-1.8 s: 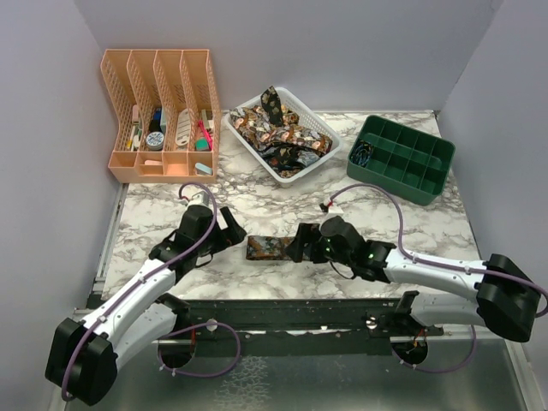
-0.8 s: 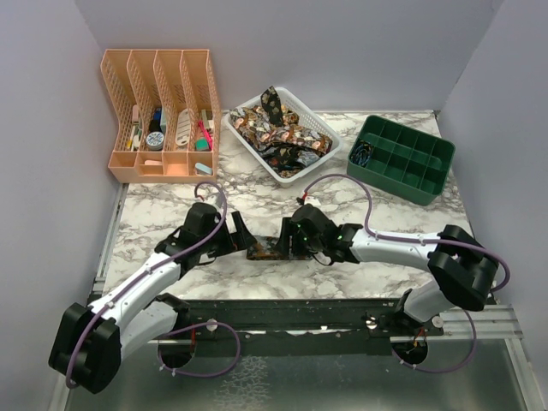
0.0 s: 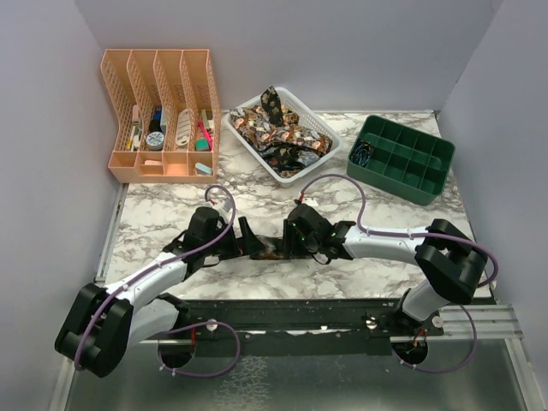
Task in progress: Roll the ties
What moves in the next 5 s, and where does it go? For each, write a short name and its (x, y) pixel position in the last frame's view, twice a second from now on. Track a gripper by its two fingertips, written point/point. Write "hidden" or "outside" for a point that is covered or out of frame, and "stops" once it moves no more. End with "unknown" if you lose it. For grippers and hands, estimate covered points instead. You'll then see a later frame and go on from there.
brown floral tie: (277, 248) (277, 248) (277, 248) (282, 245) (288, 241) (297, 238) (305, 235) hidden (313, 224) stops
robot's left gripper: (244, 250)/(264, 246) (251, 250)/(266, 245) (255, 251)/(267, 248) (257, 245)/(268, 243) (260, 237)/(272, 236) (267, 229)/(280, 231) (275, 226)/(288, 229) (291, 223)/(303, 227) (301, 224)/(316, 230) (313, 226)/(338, 234) (297, 212)/(329, 217)
robot's right gripper: (282, 248)/(295, 247) (283, 247)/(296, 247) (283, 247)/(297, 246) (283, 245)/(300, 245) (308, 223)/(328, 227) (315, 232)/(334, 238) (315, 233)/(332, 241) (336, 232)/(352, 245) (348, 225)/(361, 241) (353, 228)/(368, 244) (339, 220)/(355, 232)

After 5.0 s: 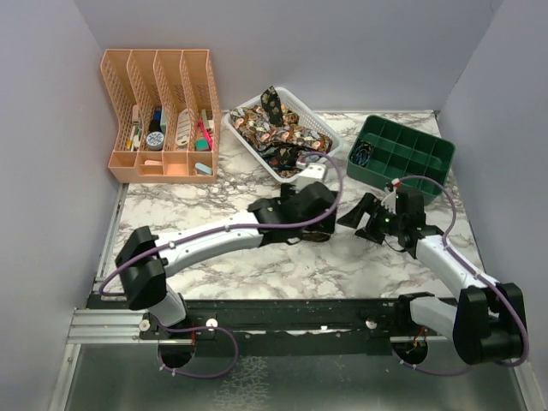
brown floral tie: (315, 227) (314, 226) (317, 227) (317, 227) (316, 226) (316, 226) (316, 226) (315, 226) (309, 228) (295, 236) (281, 245)
robot's left gripper: (299, 212)/(330, 218) (274, 222)/(300, 223) (289, 224)/(312, 226) (301, 226)/(321, 226) (283, 216)/(307, 215) (249, 221)/(274, 216) (240, 223)/(264, 219) (239, 223)/(263, 219) (238, 224)/(262, 220) (237, 228)/(261, 223) (235, 233)/(259, 228)
robot's right gripper: (339, 220)/(355, 232) (321, 226)/(336, 233) (328, 229)/(339, 233) (328, 230)/(339, 233) (322, 216)/(340, 209) (317, 225)/(321, 197) (317, 240)/(316, 213) (317, 242)/(316, 216) (310, 244)/(308, 221) (295, 249)/(293, 230) (278, 260)/(279, 238)

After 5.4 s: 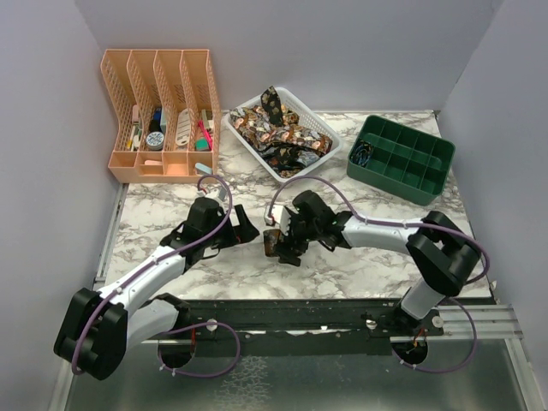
robot's left gripper: (234, 237)/(258, 232) (241, 236)/(263, 232) (250, 239)/(270, 234) (261, 237)/(278, 234) (265, 234)/(283, 232) (254, 231)/(276, 230) (256, 240)/(276, 239) (262, 241)/(280, 240) (268, 242)/(285, 241) stops
robot's right gripper: (279, 261)/(284, 234) (295, 224)/(319, 211) (307, 239)/(323, 244) (296, 239)/(305, 242) (294, 238)/(305, 241) (294, 237)/(309, 240) (293, 240)/(303, 244) stops

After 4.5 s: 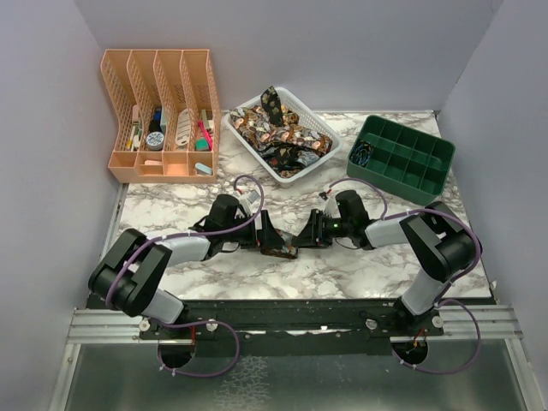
brown floral tie: (280, 244) (280, 244) (281, 245) (283, 247) (281, 245) (281, 248) (283, 246) (283, 245) (283, 245) (282, 239) (282, 231)
robot's left gripper: (266, 243)/(284, 242) (266, 244)/(282, 242) (275, 247)/(286, 246) (280, 250)/(285, 250) (278, 247)/(282, 249) (278, 250)/(281, 254) (278, 248)/(282, 253) (277, 243)/(281, 249) (277, 244)/(281, 250) (270, 232)/(283, 248) (237, 212)/(262, 224)
robot's right gripper: (293, 243)/(299, 245) (293, 243)/(299, 245) (293, 243)/(299, 245) (293, 242)/(300, 244) (296, 239)/(303, 226) (293, 247)/(289, 222) (289, 260)/(280, 237) (283, 266)/(276, 249) (281, 261)/(278, 254) (282, 258)/(280, 251) (297, 224)/(302, 218)

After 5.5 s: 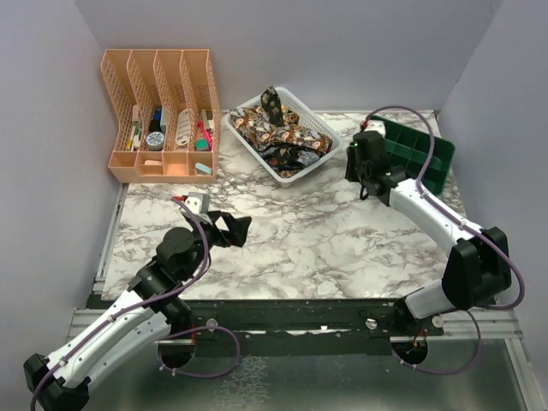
robot's left gripper: (222, 212)/(250, 217) (222, 215)/(251, 219) (221, 216)/(250, 220) (222, 217)/(251, 220) (223, 217)/(252, 220) (223, 215)/(252, 219) (225, 216)/(254, 221) (227, 215)/(256, 220) (231, 217)/(259, 222) stops
robot's right gripper: (350, 168)/(358, 169) (371, 160)/(379, 163) (373, 156)/(381, 158) (374, 156)/(382, 159) (380, 152)/(387, 155) (377, 164)/(384, 166) (374, 166)/(382, 169) (374, 167)/(382, 169) (372, 171)/(379, 173) stops

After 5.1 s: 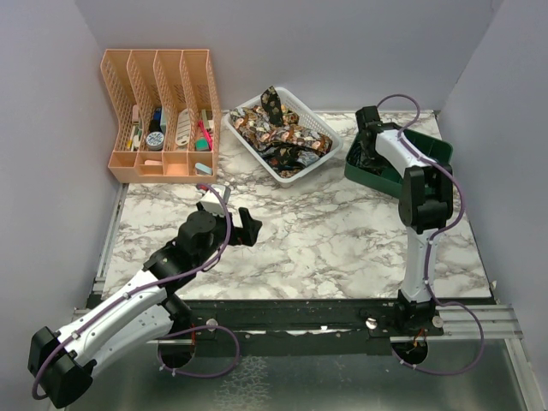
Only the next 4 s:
robot's left gripper: (232, 217)/(260, 222) (233, 216)/(261, 222) (233, 216)/(261, 222) (235, 217)/(262, 223) (236, 218)/(263, 225) (236, 218)/(263, 225) (236, 218)/(263, 224) (227, 207)/(256, 211) (200, 203)/(232, 198)
robot's right gripper: (369, 171)/(376, 172) (369, 173)/(376, 173) (363, 165)/(382, 167) (360, 166)/(387, 168) (362, 160)/(390, 162) (366, 152)/(384, 154) (366, 154)/(383, 155) (376, 135)/(406, 141) (375, 163)/(406, 167)

